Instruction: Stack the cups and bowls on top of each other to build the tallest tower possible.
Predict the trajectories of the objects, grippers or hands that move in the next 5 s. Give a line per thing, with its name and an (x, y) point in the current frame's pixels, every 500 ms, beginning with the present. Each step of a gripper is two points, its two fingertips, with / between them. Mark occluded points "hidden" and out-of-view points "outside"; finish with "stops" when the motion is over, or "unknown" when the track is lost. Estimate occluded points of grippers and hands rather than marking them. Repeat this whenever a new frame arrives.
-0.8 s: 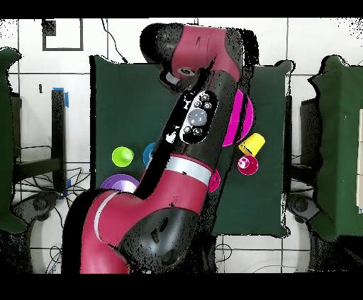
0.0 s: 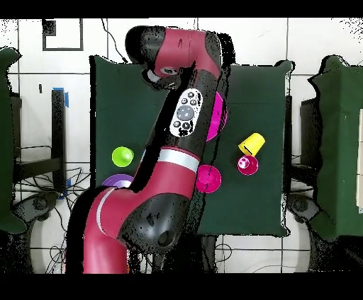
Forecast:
large magenta bowl: (196, 114) (186, 118) (184, 122) (190, 135) (208, 147) (215, 148) (213, 148) (211, 149) (212, 148) (214, 146) (213, 139)
gripper: (182, 93)/(182, 93) (171, 97)/(171, 97) (166, 102)/(166, 102) (174, 111)/(174, 111) (193, 119)/(193, 119) (201, 122)/(201, 122) (200, 122)/(200, 122) (198, 124)/(198, 124) (199, 125)/(199, 125) (200, 125)/(200, 125) (198, 118)/(198, 118)

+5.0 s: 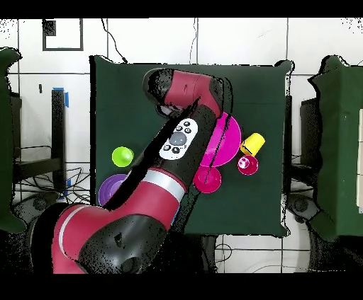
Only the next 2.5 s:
large magenta bowl: (213, 139) (210, 129) (208, 127) stops
gripper: (196, 115)/(196, 115) (192, 108)/(192, 108) (182, 101)/(189, 108) (180, 100)/(187, 108) (180, 101)/(186, 109) (177, 103)/(184, 112)

